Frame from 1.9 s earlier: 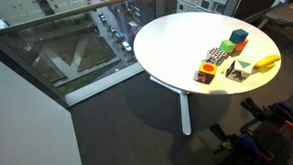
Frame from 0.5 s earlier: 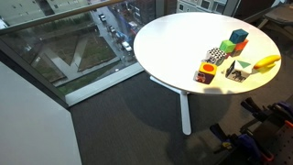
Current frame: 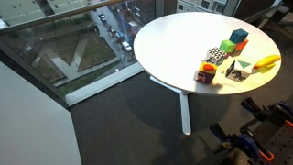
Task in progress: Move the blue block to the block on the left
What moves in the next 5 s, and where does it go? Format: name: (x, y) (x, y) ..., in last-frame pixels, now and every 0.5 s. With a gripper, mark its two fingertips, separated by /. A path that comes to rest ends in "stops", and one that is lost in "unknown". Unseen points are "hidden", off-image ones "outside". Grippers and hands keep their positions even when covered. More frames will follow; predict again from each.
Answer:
gripper: (289, 13)/(275, 23) (265, 9)/(246, 14) (253, 8)/(233, 13) (246, 12)/(229, 16) (240, 16)/(226, 19) (240, 17)/(227, 20) (243, 15)/(229, 19) (243, 15)/(229, 19) (245, 15)/(231, 19) (251, 17)/(236, 20) (253, 21)/(238, 24)

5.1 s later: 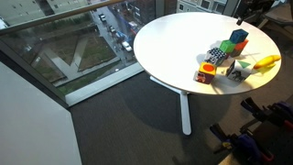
blue block: (239, 36) (239, 36) (239, 36) (239, 36) (239, 36) (239, 35) (240, 31) (239, 27) (234, 31) (230, 39) (227, 44)
gripper: (253, 21)/(238, 25) (251, 24)/(237, 27) (249, 27)/(235, 31) (248, 29)/(235, 33) (246, 32)/(235, 35) (244, 33)/(236, 35) (245, 28)/(238, 30) (244, 23)/(237, 25) (239, 28)/(231, 30) (235, 36)/(227, 39) (231, 40)/(225, 43)

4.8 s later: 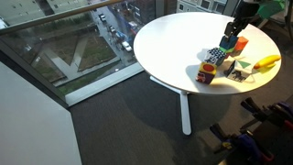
blue block: (228, 43) (225, 45) (223, 46) (223, 47) (223, 48) (221, 49) (218, 51) (217, 55) (217, 58) (215, 60) (213, 61)
gripper: (233, 39)/(226, 42) (228, 41)/(224, 45) (225, 42)/(222, 48) (225, 43)/(223, 49) (225, 43)/(223, 49) (224, 44)/(222, 50) (219, 46)/(218, 52) (218, 49)/(217, 56) (218, 54)/(217, 60) (216, 57)/(215, 63) (214, 56)/(213, 63)

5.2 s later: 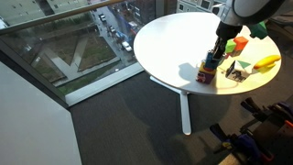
gripper: (214, 56)/(212, 63) (212, 57)/(211, 64) (210, 58)/(209, 65) (210, 58)/(208, 66) (211, 55)/(209, 66) (211, 52)/(208, 63) (216, 48)/(213, 59) (230, 41)/(224, 53) (246, 42)/(232, 52) (258, 48)/(241, 57) (266, 39)/(248, 48)

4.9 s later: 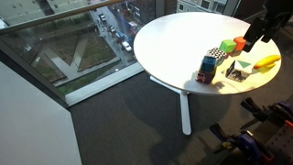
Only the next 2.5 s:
gripper: (265, 42)/(247, 51) (268, 29)/(249, 38) (273, 18)/(253, 27) (285, 13)/(264, 22) (291, 11)/(271, 20) (291, 11)/(270, 21)

